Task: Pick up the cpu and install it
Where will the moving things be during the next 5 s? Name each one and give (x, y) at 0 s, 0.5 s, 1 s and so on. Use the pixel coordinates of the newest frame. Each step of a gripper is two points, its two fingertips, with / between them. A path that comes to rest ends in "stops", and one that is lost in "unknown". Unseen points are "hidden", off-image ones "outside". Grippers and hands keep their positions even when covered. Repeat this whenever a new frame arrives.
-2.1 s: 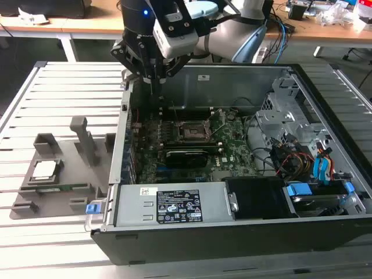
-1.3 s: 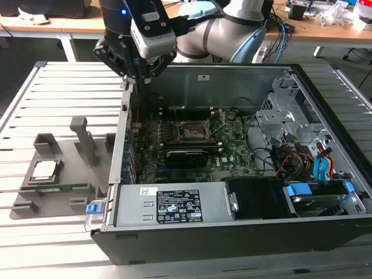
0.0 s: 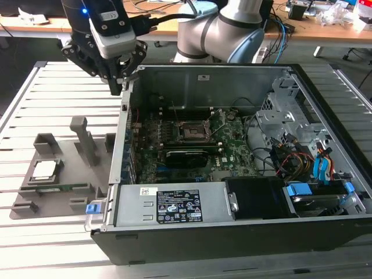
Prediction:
gripper: (119, 104)/(118, 104) (110, 104)/(110, 104) (102, 105)/(101, 105) (90, 105)/(90, 105) (80, 105)/(80, 105) (72, 105)/(72, 105) (65, 106)/(64, 106) (55, 106)/(55, 106) (49, 106)/(49, 106) (42, 106)/(42, 106) (36, 107)/(36, 107)

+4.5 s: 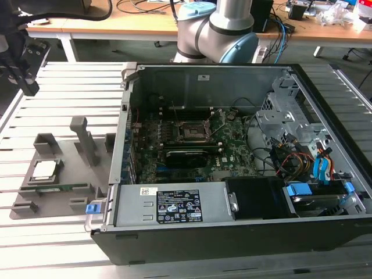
gripper: (42, 106)/(42, 106) (36, 107)/(36, 107) (30, 110)/(30, 110) (22, 111)/(22, 111) (16, 111)/(16, 111) (14, 111)/(14, 111) (14, 111)/(14, 111) (14, 111)/(14, 111) (22, 111)/(5, 111) (26, 111)/outside (26, 111)/outside

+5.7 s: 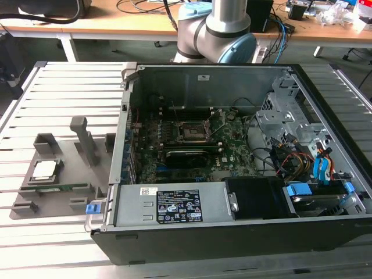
gripper: (29, 111)/outside (30, 113)/outside (31, 115)/outside (32, 116)/outside (33, 117)/outside (33, 118)/outside (35, 120)/(0, 121) (36, 122)/(2, 123) (37, 124)/(4, 126) (39, 126)/(6, 128) (40, 128)/(7, 130)

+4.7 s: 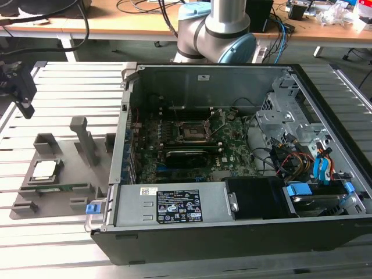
gripper: (39, 127)/(6, 129) (40, 129)/(7, 130) (41, 130)/(9, 132) (42, 132)/(10, 133) (43, 133)/(11, 134) (44, 135)/(12, 136) (45, 136)/(14, 138) (48, 138)/(17, 140) (51, 139)/(20, 141) (53, 141)/(22, 143) (55, 143)/(24, 145)

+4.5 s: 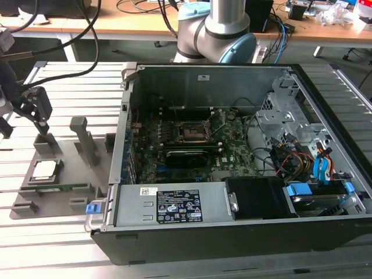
gripper: (53, 141)/(22, 143) (55, 143)/(24, 145) (56, 146)/(26, 148) (58, 149)/(28, 150) (58, 152)/(28, 154) (58, 155)/(29, 157) (60, 156)/(30, 158) (61, 159)/(32, 160) (62, 161)/(34, 162) (64, 163)/(36, 165) (65, 165)/(38, 167)

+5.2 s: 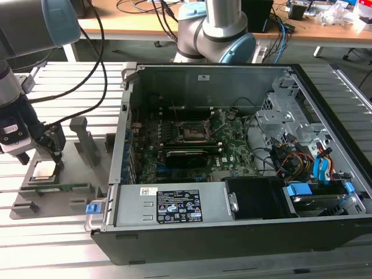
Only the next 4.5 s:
gripper: (64, 167)/(37, 169) (66, 173)/(38, 176) (67, 174)/(40, 177) (67, 174)/(40, 177) (67, 174)/(40, 177) (64, 175)/(45, 177) stops

